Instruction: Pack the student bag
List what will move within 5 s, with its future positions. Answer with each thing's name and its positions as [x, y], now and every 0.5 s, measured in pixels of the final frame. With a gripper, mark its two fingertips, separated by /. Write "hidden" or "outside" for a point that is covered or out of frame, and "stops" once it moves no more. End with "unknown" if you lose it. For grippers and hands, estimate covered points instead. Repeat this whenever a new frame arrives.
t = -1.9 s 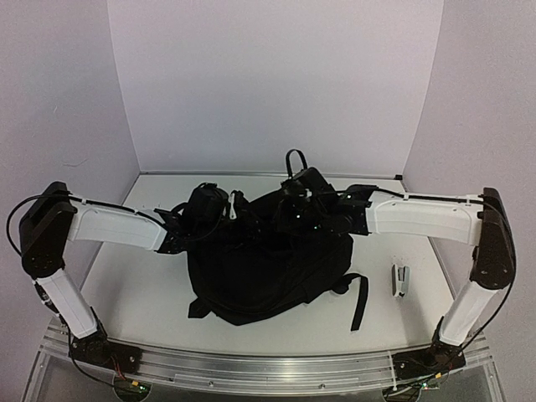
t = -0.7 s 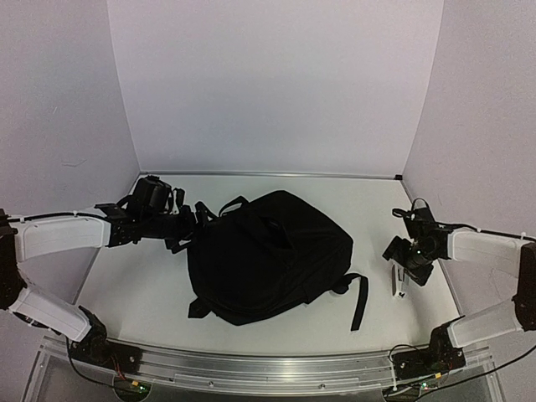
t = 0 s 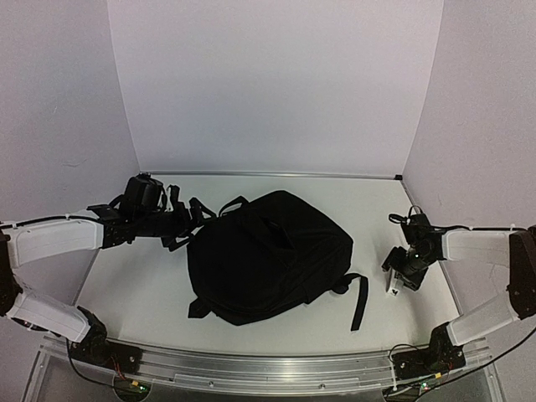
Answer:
white stapler: [395, 281] [391, 268] [360, 240] [305, 226] [273, 237] [265, 240] [249, 229] [228, 222] [223, 222] [239, 222] [258, 226]
robot's left gripper: [193, 236]/[215, 217] [193, 238]/[214, 219] [215, 221]/[232, 204] [248, 230]/[263, 214] [258, 231]/[271, 216] [265, 230]/[269, 225] [253, 228]/[258, 222] [216, 213]/[221, 206] [214, 218]/[219, 211] [230, 213]/[235, 206] [250, 217]/[254, 211]
robot's right gripper: [385, 269]/[404, 282] [385, 273]/[395, 279] [368, 218]/[378, 223] [283, 241]/[295, 238] [263, 238]/[275, 233] [262, 241]/[274, 236] [260, 227]/[294, 217] [278, 220]/[298, 216] [282, 231]/[288, 228] [287, 225]/[287, 225] [287, 221]/[287, 221]

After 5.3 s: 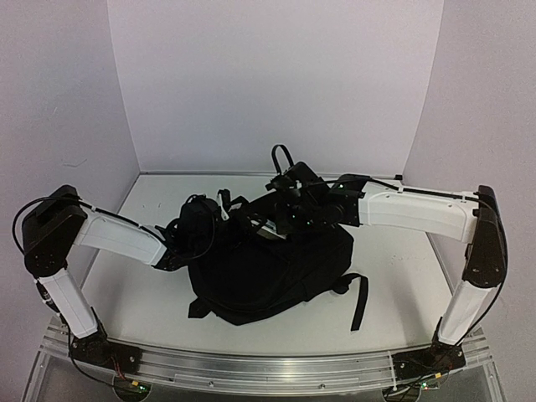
white stapler: [265, 229] [269, 233] [272, 233] [275, 233] [278, 234] [278, 234] hidden hidden hidden [276, 240] [276, 240]
robot's left gripper: [259, 226]/[264, 220] [253, 235]/[267, 224] [243, 237]/[256, 233] [264, 239]/[267, 238] [280, 236]/[283, 235] [243, 220]/[257, 215] [210, 218]/[232, 204] [211, 223]/[235, 208] [203, 220]/[226, 204] [206, 225]/[228, 208] [208, 228]/[228, 210]
robot's right gripper: [286, 220]/[286, 220] [286, 220]/[286, 220] [285, 219]/[286, 219] [286, 218]/[286, 218] [287, 220]/[287, 220] [285, 223]/[285, 223] [278, 242]/[279, 242] [262, 247]/[282, 245] [265, 194]/[282, 200] [257, 208]/[270, 214] [253, 210]/[263, 216]

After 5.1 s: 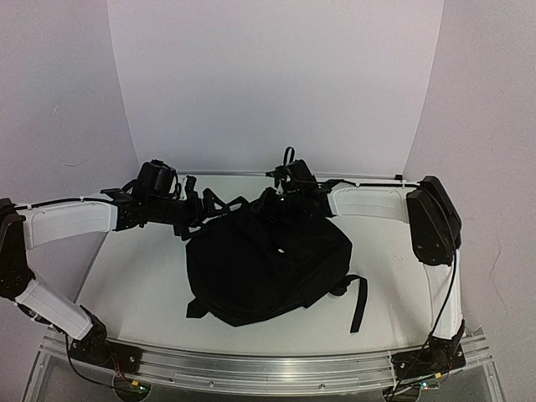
robot's left gripper: [208, 228]/[229, 210] [213, 234]/[234, 216] [212, 239]/[233, 222] [223, 209]/[241, 201] [236, 220]/[251, 220] [240, 221]/[247, 222] [245, 220]/[247, 220] [244, 218]/[246, 218] [240, 215]/[241, 215] [239, 214]/[240, 214] [237, 211]/[238, 211]
robot's right gripper: [253, 210]/[262, 216] [259, 213]/[259, 214] [266, 211]/[267, 211] [268, 215]/[268, 215] [268, 215]/[268, 215] [270, 216]/[270, 216] [277, 225]/[277, 225] [286, 232]/[286, 232] [293, 239]/[293, 239] [300, 251]/[300, 251] [300, 253]/[300, 253]

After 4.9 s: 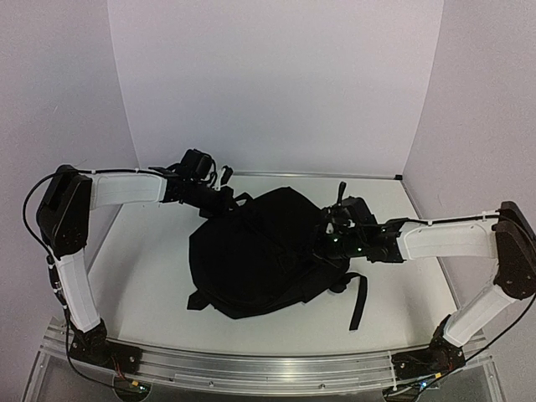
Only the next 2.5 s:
robot's left gripper: [238, 212]/[239, 211] [235, 207]/[236, 207] [217, 196]/[231, 190] [167, 199]/[188, 184] [104, 208]/[126, 188] [68, 192]/[97, 178]
robot's right gripper: [300, 252]/[300, 252] [301, 254]/[301, 254] [293, 250]/[312, 258] [315, 205]/[343, 214] [391, 186]/[417, 200] [425, 179]/[452, 194]

